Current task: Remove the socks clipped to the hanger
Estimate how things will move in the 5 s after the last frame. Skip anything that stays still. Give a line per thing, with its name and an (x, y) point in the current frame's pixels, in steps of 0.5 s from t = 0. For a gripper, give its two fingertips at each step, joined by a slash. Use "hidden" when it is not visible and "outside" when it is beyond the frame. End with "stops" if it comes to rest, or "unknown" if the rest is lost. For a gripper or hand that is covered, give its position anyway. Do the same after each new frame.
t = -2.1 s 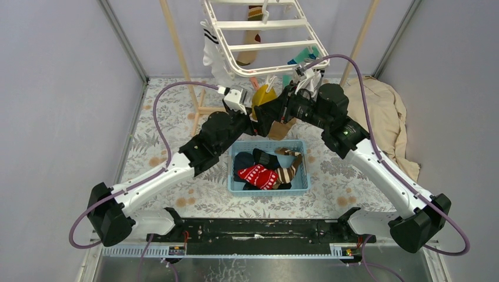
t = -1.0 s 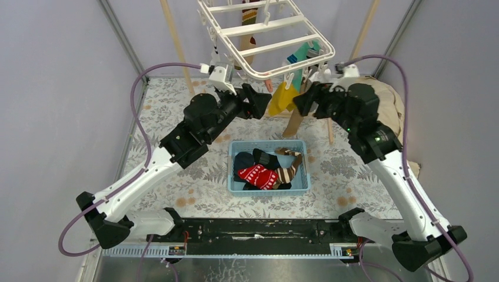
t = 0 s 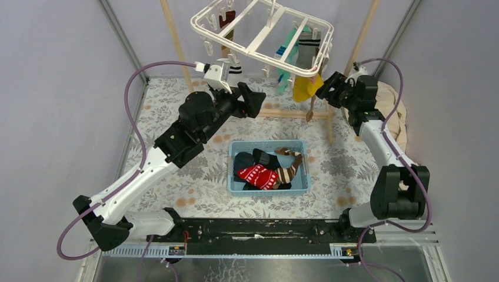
plain brown sock: (313, 103) (311, 90) (309, 85) (320, 95) (326, 102) (313, 107) (277, 107) (281, 120) (297, 125) (302, 129) (305, 131)
yellow sock: (307, 88) (314, 79) (318, 74) (316, 72) (311, 85) (288, 93) (263, 94) (272, 91) (285, 95) hidden hidden
white sock with black stripes: (236, 82) (248, 88) (258, 91) (255, 90) (235, 80) (220, 62) (219, 59) (220, 57) (222, 62) (227, 64) (224, 55)
teal patterned sock: (288, 59) (280, 59) (277, 53) (278, 57) (298, 60) (311, 59) (313, 61) (312, 61) (309, 61) (314, 62) (314, 62)
tan sock with striped cuff: (227, 37) (222, 49) (223, 58) (222, 54) (234, 34) (256, 32) (267, 34) (262, 36) (255, 37) (269, 34) (262, 34)
grey sock with stripes: (308, 56) (300, 50) (294, 42) (300, 44) (314, 57) (320, 82) (316, 88) (319, 89) (316, 85) (318, 89) (317, 90)
robot's left gripper: (244, 89)/(264, 93) (240, 90)/(259, 94) (232, 92)/(252, 96) (232, 94)/(252, 98) (233, 97)/(253, 101) (231, 105)/(252, 110) (224, 108)/(243, 113) (240, 103)/(261, 108) (268, 103)/(289, 110) (298, 101)/(323, 108) (290, 90)/(314, 92)
robot's right gripper: (311, 88)/(322, 94) (305, 84)/(317, 89) (308, 77)/(308, 77) (320, 90)/(320, 90) (328, 102)/(328, 102) (308, 106)/(308, 106) (260, 104)/(260, 104) (264, 126)/(264, 126) (290, 126)/(290, 126) (301, 129)/(301, 129) (299, 134)/(299, 134)

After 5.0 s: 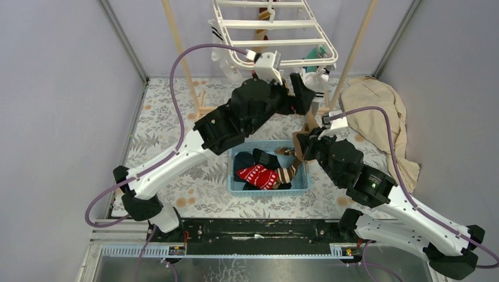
plain brown sock: (305, 131) (306, 131) (305, 133) (306, 134) (306, 134) (305, 134) (304, 134) (301, 135) (297, 141) (285, 154) (270, 166)
white clip hanger: (272, 27) (272, 27) (273, 27) (274, 27) (273, 27) (273, 27) (273, 27) (272, 27) (270, 26) (265, 28) (259, 32)
white sock with black stripes: (224, 55) (222, 58) (226, 59) (224, 61) (224, 56) (224, 57) (225, 58) (225, 58) (223, 55) (222, 47) (223, 35)
teal patterned sock: (314, 62) (314, 63) (314, 65) (313, 69) (312, 69) (310, 72) (310, 73) (308, 73) (306, 74) (301, 82) (297, 95)
tan sock with striped cuff: (262, 34) (263, 33) (266, 34) (268, 34) (263, 34) (269, 34) (267, 34) (269, 33) (267, 31) (275, 32) (286, 35)
grey sock with stripes: (317, 90) (320, 92) (319, 94) (320, 95) (319, 95) (318, 97) (316, 97) (315, 97) (312, 99) (300, 103) (284, 108)
robot's left gripper: (288, 89)/(312, 90) (289, 84)/(312, 83) (293, 82)/(315, 79) (294, 80)/(311, 77) (293, 78)/(307, 74) (290, 72)/(302, 68) (289, 70)/(299, 67) (293, 69)/(301, 67) (294, 67)/(298, 66) (276, 75)/(279, 74) (241, 74)/(248, 71)
robot's right gripper: (299, 134)/(299, 134) (300, 134)/(300, 134) (299, 135)/(299, 135) (301, 136)/(301, 136) (300, 136)/(300, 136) (300, 137)/(300, 137) (297, 138)/(297, 138) (295, 138)/(295, 138) (295, 139)/(295, 139) (278, 147)/(278, 147) (262, 161)/(262, 161)

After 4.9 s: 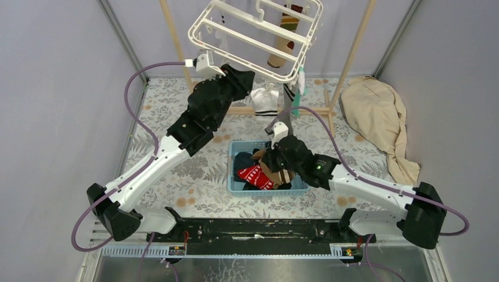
yellow sock: hidden (228, 79) (244, 84) (263, 91) (281, 92) (298, 89) (309, 85) (311, 84) (307, 85) (305, 87) (296, 91)
white sock with black stripes: (221, 35) (230, 32) (226, 42) (218, 56) (217, 68) (221, 77) (227, 83) (228, 84) (229, 84) (224, 81) (219, 74)
teal patterned sock: (297, 95) (299, 95) (299, 88) (299, 80) (297, 72) (292, 64) (288, 57) (284, 59) (287, 60) (288, 60) (293, 61)
tan sock with striped cuff: (285, 36) (292, 33) (280, 33) (262, 35) (246, 36) (232, 37) (225, 36) (222, 36) (225, 38) (229, 39) (236, 37)
grey sock with stripes: (285, 107) (284, 111) (294, 106) (307, 98) (312, 85) (312, 68) (308, 57) (305, 52) (306, 53) (308, 56) (311, 67)
robot's left gripper: (245, 73)/(251, 71) (234, 79)/(249, 74) (221, 93)/(240, 89) (207, 108)/(225, 106) (205, 137)/(221, 135) (209, 151)/(224, 148) (216, 155)/(232, 152) (223, 161)/(238, 159) stops
robot's right gripper: (263, 158)/(263, 158) (260, 171)/(260, 171) (255, 169)/(264, 164) (256, 168)/(273, 157) (271, 183)/(288, 174) (277, 191)/(294, 185) (278, 180)/(297, 174) (288, 157)/(308, 158) (303, 122)/(317, 125) (307, 99)/(314, 100) (304, 87)/(318, 83)

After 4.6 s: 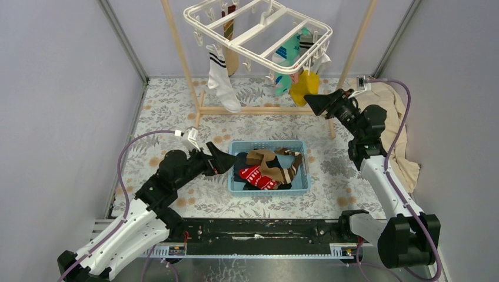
yellow sock: (305, 88) (292, 92) (279, 95) (261, 93) (249, 92) (249, 92) (257, 91) (266, 88) (271, 87) (274, 90) (275, 94)
white sock with black stripes: (222, 80) (217, 72) (214, 65) (217, 58) (217, 54) (214, 57) (218, 56) (217, 57) stops
teal patterned sock: (288, 61) (295, 61) (301, 61) (305, 61) (297, 65) (301, 65) (303, 65) (301, 69) (299, 74) (299, 73) (299, 70)
tan sock with striped cuff: (230, 39) (239, 36) (248, 35) (259, 34) (263, 29) (257, 33) (264, 34) (263, 35) (259, 36) (256, 34) (253, 35)
grey sock with stripes: (309, 58) (311, 71) (313, 84) (307, 98) (295, 99) (307, 98) (306, 101) (308, 99) (305, 103) (309, 94) (308, 96)
robot's left gripper: (225, 160)/(239, 158) (226, 159)/(239, 158) (226, 159)/(239, 157) (226, 159)/(239, 157) (224, 159)/(237, 158) (224, 159)/(237, 158) (230, 133)/(242, 134) (244, 117)/(255, 119) (250, 105)/(265, 110) (254, 93)/(272, 100) (255, 90)/(274, 96)
robot's right gripper: (306, 95)/(315, 95) (300, 89)/(313, 83) (292, 95)/(300, 87) (263, 102)/(270, 92) (257, 95)/(259, 94) (259, 93)/(259, 93) (267, 93)/(268, 93) (273, 89)/(273, 89) (276, 83)/(277, 83) (283, 87)/(283, 87) (287, 95)/(288, 94)

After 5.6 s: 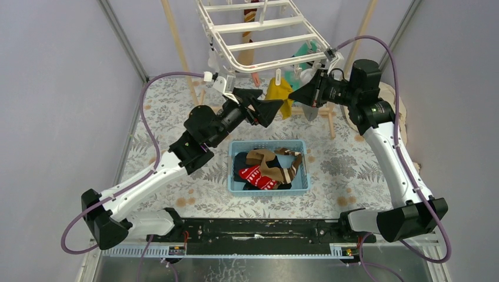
tan sock with striped cuff: (247, 35) (249, 34) (248, 34) (248, 34) (245, 34) (243, 34) (249, 35) (254, 36) (259, 36) (249, 35) (249, 35)
robot's left gripper: (262, 90)/(281, 98) (260, 88)/(278, 96) (265, 83)/(282, 92) (265, 74)/(280, 82) (270, 67)/(282, 75) (267, 73)/(279, 81) (257, 90)/(269, 98) (263, 90)/(274, 98) (273, 93)/(273, 93) (267, 91)/(267, 91) (270, 95)/(270, 95)
robot's right gripper: (290, 95)/(290, 95) (291, 99)/(291, 99) (290, 100)/(291, 100) (291, 102)/(291, 102) (290, 103)/(291, 103) (292, 107)/(292, 107) (289, 103)/(289, 103) (283, 102)/(283, 102) (280, 104)/(280, 104) (281, 104)/(285, 102) (283, 98)/(288, 92)

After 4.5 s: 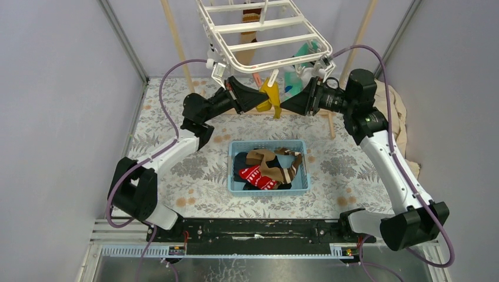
yellow sock: (270, 97) (271, 100) (273, 103) (274, 104) (274, 104) (274, 104) (274, 105) (274, 107) (268, 119) (264, 126) (261, 133)
robot's left gripper: (267, 91)/(267, 91) (270, 95)/(270, 95) (271, 99)/(271, 99) (271, 100)/(271, 100) (272, 99)/(272, 99) (272, 99)/(272, 99) (272, 99)/(272, 99) (272, 100)/(272, 100) (267, 113)/(267, 113) (262, 121)/(262, 121) (260, 124)/(260, 124)
robot's right gripper: (281, 104)/(285, 102) (283, 97)/(288, 92) (280, 87)/(284, 82) (281, 80)/(283, 75) (278, 76)/(280, 72) (275, 74)/(277, 70) (272, 72)/(273, 70) (272, 71)/(272, 70) (272, 71)/(272, 70) (271, 76)/(273, 73) (273, 88)/(276, 84)

